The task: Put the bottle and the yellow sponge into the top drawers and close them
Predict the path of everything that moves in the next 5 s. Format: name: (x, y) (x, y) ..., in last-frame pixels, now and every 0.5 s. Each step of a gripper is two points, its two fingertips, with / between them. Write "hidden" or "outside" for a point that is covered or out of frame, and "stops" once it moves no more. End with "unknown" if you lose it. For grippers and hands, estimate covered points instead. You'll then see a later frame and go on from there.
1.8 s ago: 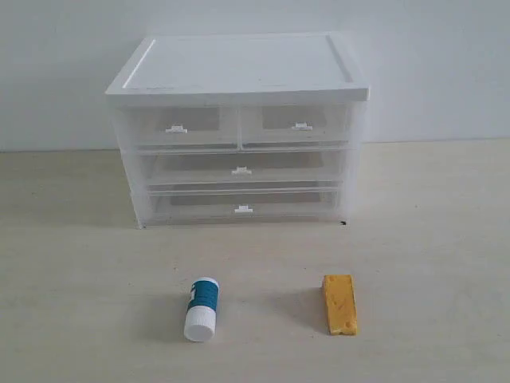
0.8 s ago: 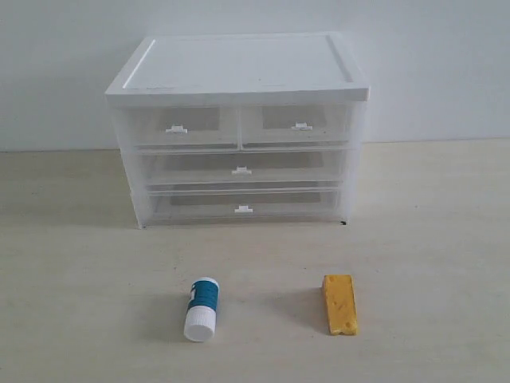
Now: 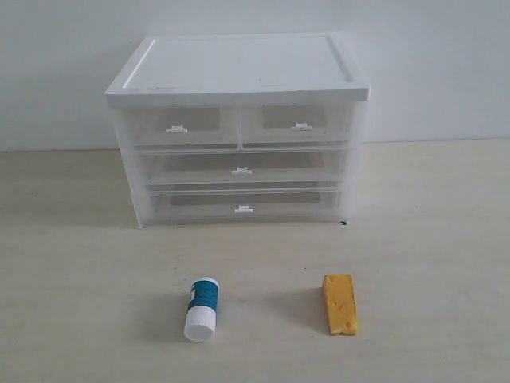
small clear plastic drawer: (296, 123) (296, 123) (296, 123) (296, 123) (296, 123) (296, 123) (302, 132) (306, 140) stops
robot's left gripper: outside (94, 118)/(95, 117) (143, 131)/(143, 129) (155, 127)/(155, 125) (156, 126)/(156, 125) (156, 126)/(156, 125) stops
robot's right gripper: outside outside (411, 134)/(411, 134) (341, 121)/(357, 139) (291, 115)/(304, 135) (291, 123)/(299, 134) (297, 139)/(298, 141) (297, 193)/(297, 193) (293, 198)/(296, 204) (279, 205)/(287, 215) (233, 265)/(263, 253)

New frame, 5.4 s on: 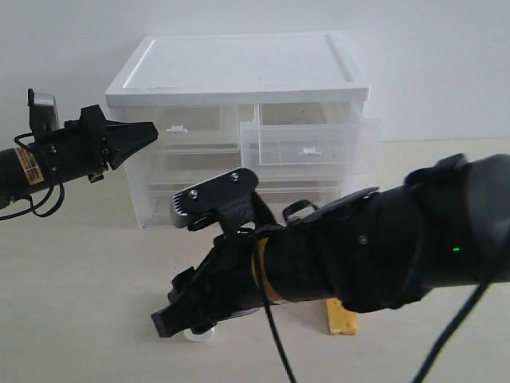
white bottle with teal label: (202, 310) (208, 308) (201, 296) (209, 243) (257, 123) (305, 65) (291, 108) (288, 109) hidden (296, 128) (297, 129)
robot's right gripper: (171, 303)/(214, 276) (185, 303)/(225, 280) (186, 311)/(214, 295) (160, 282)/(187, 263) (262, 101)/(293, 78) (289, 69)/(313, 47) (281, 104)/(295, 78) (273, 108)/(289, 80) (277, 77)/(302, 53) (282, 96)/(282, 96) (315, 98)/(315, 98)

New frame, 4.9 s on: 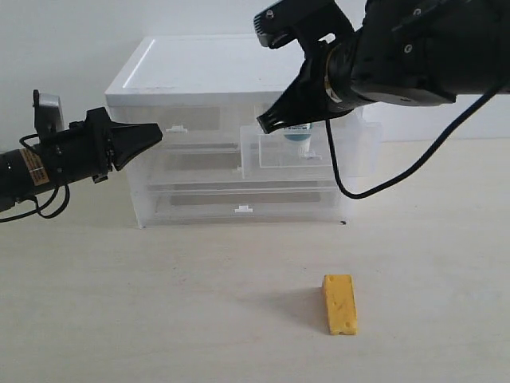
white bottle with teal label: (297, 130) (297, 126) (297, 131) (292, 137) (275, 137) (279, 137) (302, 136) (324, 139) (325, 144) hidden (317, 119)
small clear plastic drawer: (307, 144) (307, 143) (307, 144) (308, 145) (308, 145) (308, 145) (308, 145) (308, 144) (308, 144) (308, 144) (296, 123)
robot's right gripper: (304, 96)/(304, 96) (295, 82)/(295, 82) (304, 98)/(304, 98) (333, 113)/(333, 113) (293, 72)/(293, 72) (253, 100)/(254, 100) (286, 115)/(286, 115) (325, 111)/(325, 111) (312, 114)/(313, 114) (295, 173)/(295, 173) (306, 142)/(306, 142)

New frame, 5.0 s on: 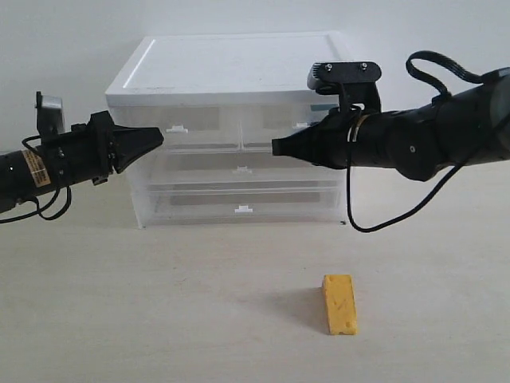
small clear plastic drawer: (182, 125) (182, 125) (182, 125) (182, 125) (182, 125) (179, 134) (175, 144) (173, 149) stops
robot's left gripper: (161, 135)/(162, 134) (162, 138)/(164, 126) (196, 138)/(200, 118) (188, 142)/(194, 124) (183, 135)/(183, 131) (182, 140)/(183, 137) (180, 166)/(180, 163) (184, 204)/(194, 184) (282, 302)/(327, 314) (335, 292)/(385, 302) (339, 276)/(385, 298)
robot's right gripper: (306, 142)/(306, 142) (311, 139)/(311, 139) (311, 128)/(311, 128) (310, 125)/(310, 125) (310, 125)/(310, 125) (310, 123)/(310, 123) (310, 123)/(310, 123) (310, 123)/(310, 123) (312, 129)/(312, 129) (315, 134)/(315, 134) (316, 137)/(316, 137)

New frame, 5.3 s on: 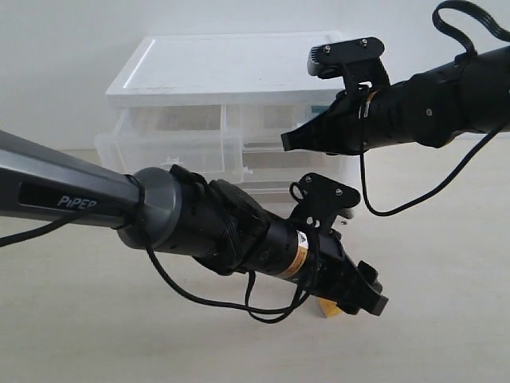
yellow sponge wedge: (337, 294) (344, 291) (347, 295) (351, 303) (228, 201) (131, 63) (146, 104) (162, 145) (165, 153) (167, 146) (171, 137)
small clear plastic drawer: (173, 148) (173, 148) (173, 148) (173, 148) (173, 148) (173, 149) (172, 150) (171, 151) (171, 152) (171, 146) (176, 137)
robot's left gripper: (339, 268)/(382, 295) (339, 262)/(375, 296) (352, 279)/(378, 301) (368, 279)/(391, 296) (269, 258)/(292, 283) (142, 59)/(163, 80) (159, 96)/(174, 116) (153, 79)/(181, 106) (140, 168)/(142, 170) (147, 133)/(149, 134) (165, 128)/(167, 128)

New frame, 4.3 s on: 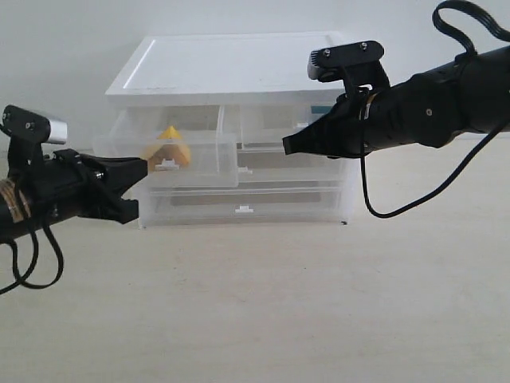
yellow sponge wedge: (166, 151) (169, 141) (172, 132) (175, 125) stops
small clear plastic drawer: (168, 151) (173, 141) (178, 132) (182, 125) stops
robot's left gripper: (143, 167)/(145, 168) (163, 128)/(165, 129) (140, 116)/(142, 117) (42, 60)/(44, 61) outside stops
robot's right gripper: (318, 141)/(318, 141) (318, 141)/(318, 141) (298, 144)/(298, 144) (346, 88)/(346, 88) outside outside stops

